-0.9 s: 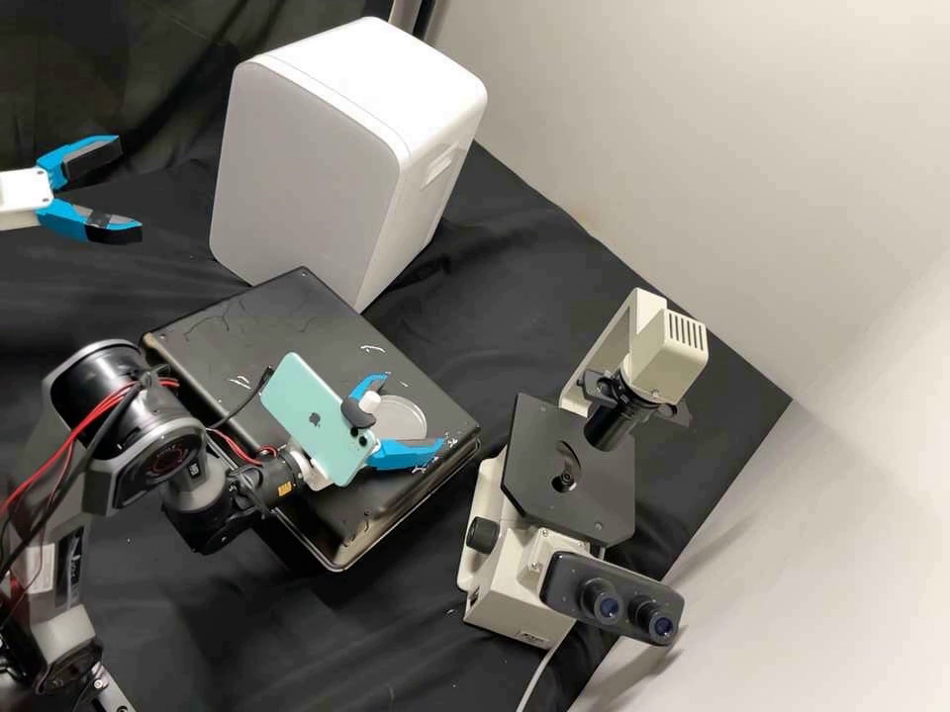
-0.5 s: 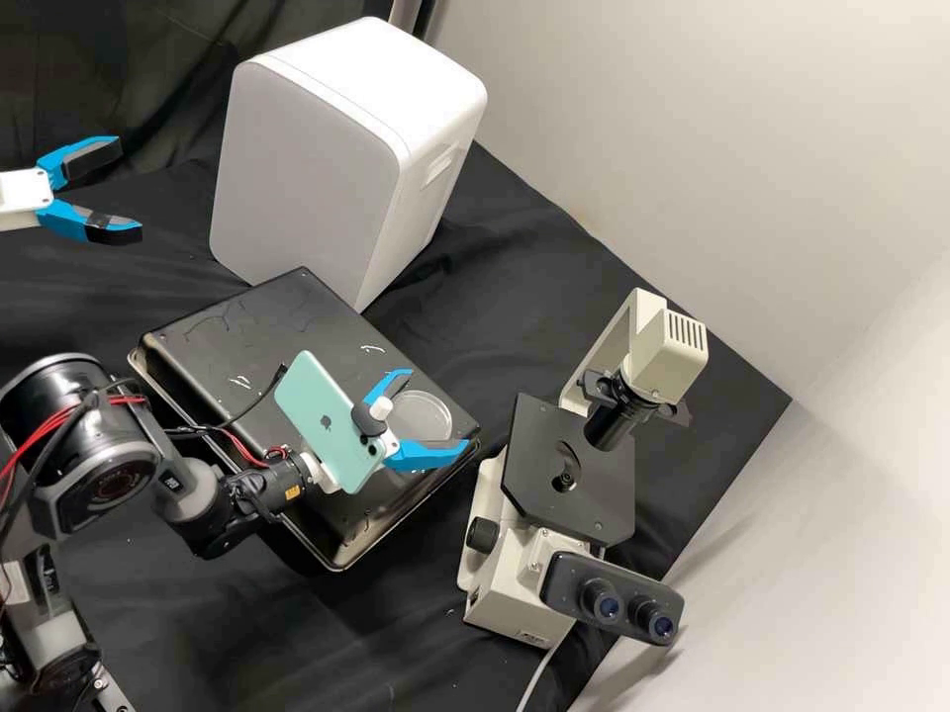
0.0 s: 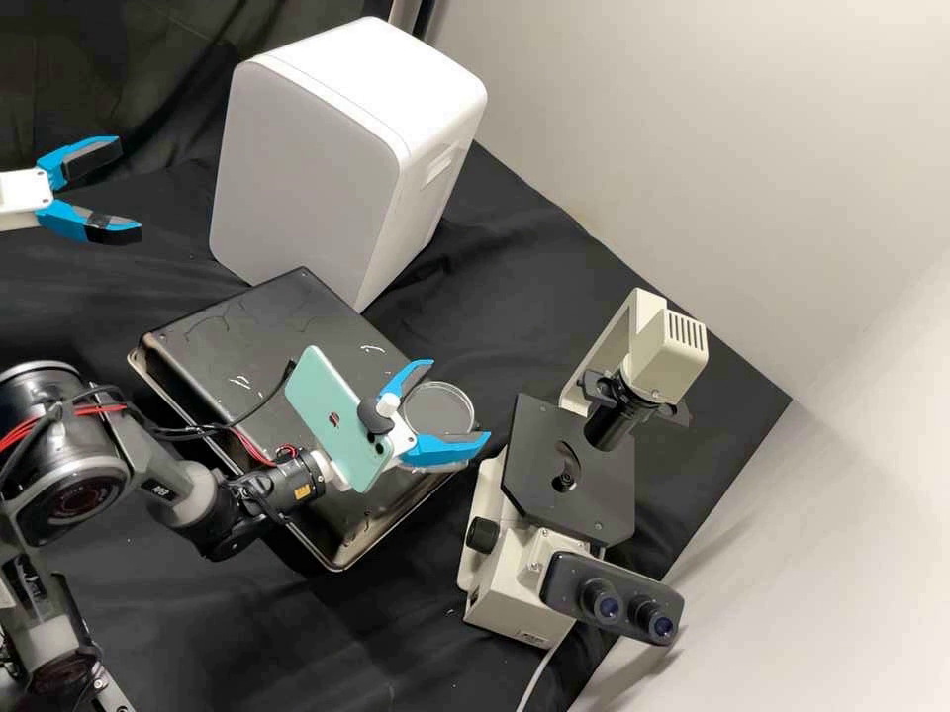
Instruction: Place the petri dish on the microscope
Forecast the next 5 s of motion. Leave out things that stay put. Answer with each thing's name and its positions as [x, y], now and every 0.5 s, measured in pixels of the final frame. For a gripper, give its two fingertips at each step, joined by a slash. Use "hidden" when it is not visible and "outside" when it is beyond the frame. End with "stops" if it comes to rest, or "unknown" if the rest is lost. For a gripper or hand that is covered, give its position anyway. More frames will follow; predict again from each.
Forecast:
clear petri dish lid: [438, 412] [446, 408] [454, 411] [461, 414] [491, 423] [519, 437] [535, 451] [546, 459] [558, 464] [565, 462] [568, 461]
clear petri dish base: [436, 417] [429, 558] [422, 564] [414, 564] stops
right gripper: [433, 362]/[490, 435] [442, 359]/[498, 432] [450, 362]/[505, 434] [458, 365]/[512, 436] [489, 375]/[540, 446] [518, 390]/[567, 462] [536, 403]/[584, 476] [548, 411]/[594, 484] [561, 415]/[606, 488] [568, 414]/[613, 487] [571, 412]/[616, 485]

